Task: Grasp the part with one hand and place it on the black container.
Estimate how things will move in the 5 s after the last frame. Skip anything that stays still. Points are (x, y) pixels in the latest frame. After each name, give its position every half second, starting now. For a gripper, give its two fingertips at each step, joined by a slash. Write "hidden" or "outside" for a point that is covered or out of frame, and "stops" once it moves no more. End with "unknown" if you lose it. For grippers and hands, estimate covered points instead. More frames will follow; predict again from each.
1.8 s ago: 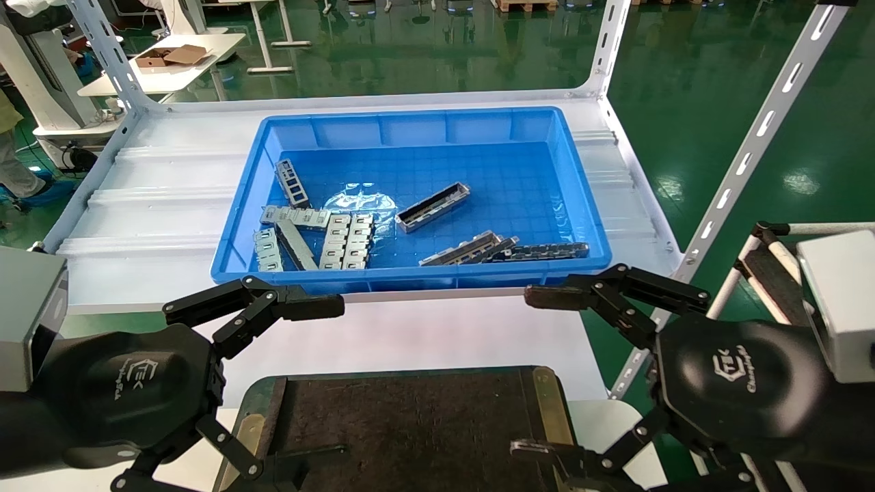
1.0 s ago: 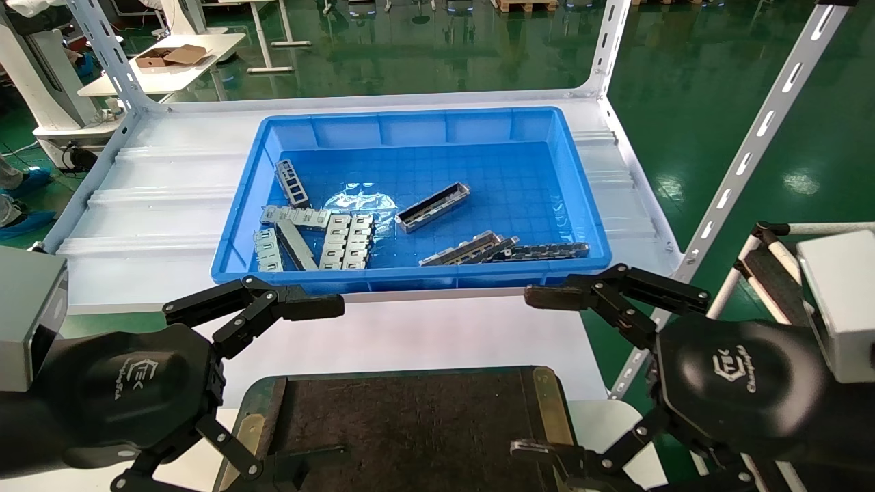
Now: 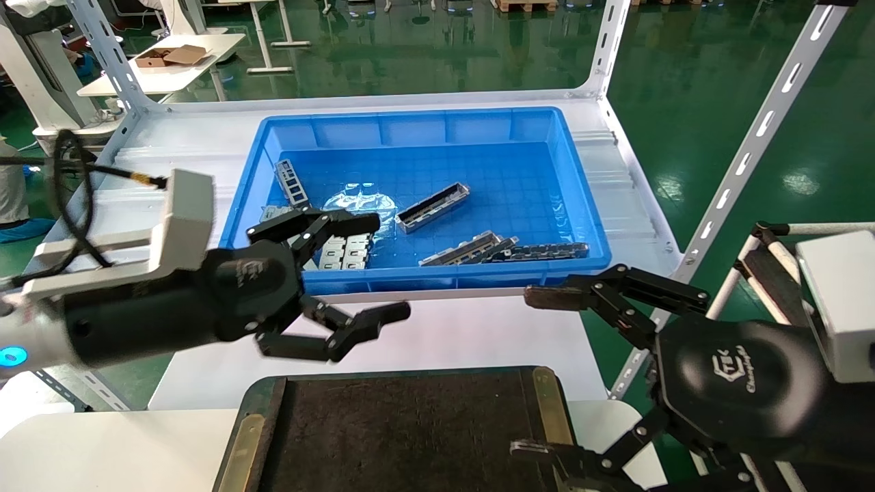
long perforated metal part: (433, 206) (433, 206) (433, 206) (433, 206) (433, 206) (433, 206) (433, 205) (429, 194) (428, 174) (447, 204) (471, 246)
robot's left gripper: (395, 294)/(372, 224) (422, 229)/(392, 179) (423, 204)/(389, 167) (409, 198)/(371, 169) (414, 209)/(377, 181) (417, 216)/(381, 190) (417, 217)/(389, 197) (409, 212)/(396, 202) (408, 193)/(398, 187) (425, 172)/(415, 165) (447, 225)/(439, 214)
robot's right gripper: (570, 436)/(570, 316) (570, 436)/(570, 316) (570, 436)/(570, 316) (570, 436)/(570, 316) (570, 436)/(570, 316) (568, 433)/(569, 318) (557, 416)/(559, 328) (547, 388)/(549, 349) (545, 372)/(546, 363) stops

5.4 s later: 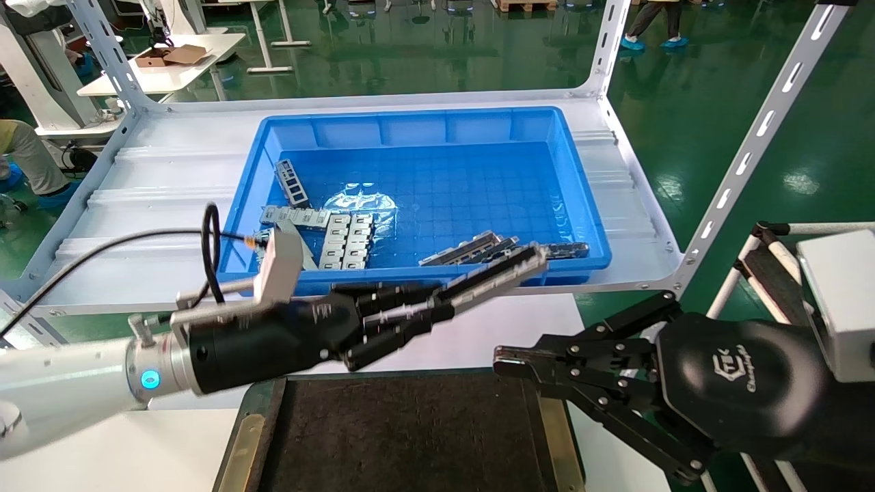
long perforated metal part: (489, 280) (501, 401) (488, 408) (476, 397) (471, 401) (466, 408) (464, 412) (462, 413) (469, 415) stops
robot's left gripper: (441, 310)/(435, 298) (458, 428)/(451, 417) (463, 435)/(452, 429) (464, 423)/(454, 421) (465, 425)/(454, 425) (461, 436)/(450, 437) (458, 440)/(447, 441) (460, 444)/(449, 446) (463, 444)/(448, 447) (479, 429)/(450, 432) (491, 421)/(449, 414)
robot's right gripper: (545, 370)/(546, 365) (545, 370)/(546, 365) (545, 370)/(546, 365) (545, 370)/(546, 365) (545, 370)/(546, 365) (545, 370)/(546, 365) (545, 370)/(546, 365) (545, 370)/(546, 364) (546, 377)/(546, 358) (551, 400)/(553, 339) (563, 427)/(565, 321)

